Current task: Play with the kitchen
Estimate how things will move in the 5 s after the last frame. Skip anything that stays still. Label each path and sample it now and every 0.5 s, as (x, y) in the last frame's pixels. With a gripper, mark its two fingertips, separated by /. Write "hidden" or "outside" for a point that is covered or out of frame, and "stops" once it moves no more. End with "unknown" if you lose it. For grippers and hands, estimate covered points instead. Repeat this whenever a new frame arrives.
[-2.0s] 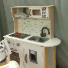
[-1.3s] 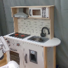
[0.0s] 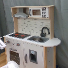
white robot gripper: (2, 38)/(7, 43) (1, 39)/(7, 43) (2, 41)/(7, 43) (3, 41)/(8, 43) (4, 41)/(9, 43) (6, 41)/(11, 43) (6, 41)/(11, 43) (7, 41)/(9, 42) (7, 41)/(9, 42) (7, 41)/(9, 42) (8, 40)/(9, 43)

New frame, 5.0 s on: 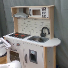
white robot gripper: (8, 40)/(9, 43) (8, 40)/(9, 43) (8, 40)/(9, 43) (8, 40)/(9, 43) (8, 40)/(9, 43) (7, 40)/(9, 46) (6, 42)/(8, 48) (3, 43)/(6, 49) (2, 43)/(5, 50) (1, 44)/(3, 51) (0, 45)/(2, 51)

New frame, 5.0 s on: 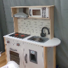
white robot gripper: (0, 45)/(2, 51) (0, 46)/(2, 53) (1, 47)/(3, 54) (3, 47)/(5, 55) (5, 48)/(7, 55) (8, 48)/(9, 55) (10, 48)/(11, 55) (12, 48)/(13, 55) (15, 48)/(15, 55) (15, 48)/(15, 55) (16, 48)/(16, 55)

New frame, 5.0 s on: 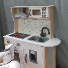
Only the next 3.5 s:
white oven door with window: (15, 58) (14, 58) (13, 59) (11, 59) (10, 59) (8, 59) stops
white robot gripper: (16, 48)/(16, 55) (14, 50)/(14, 54) (12, 51)/(12, 52) (10, 51)/(10, 53) (8, 51)/(9, 53) (7, 51)/(7, 53) (6, 51)/(7, 54) (7, 50)/(7, 55)

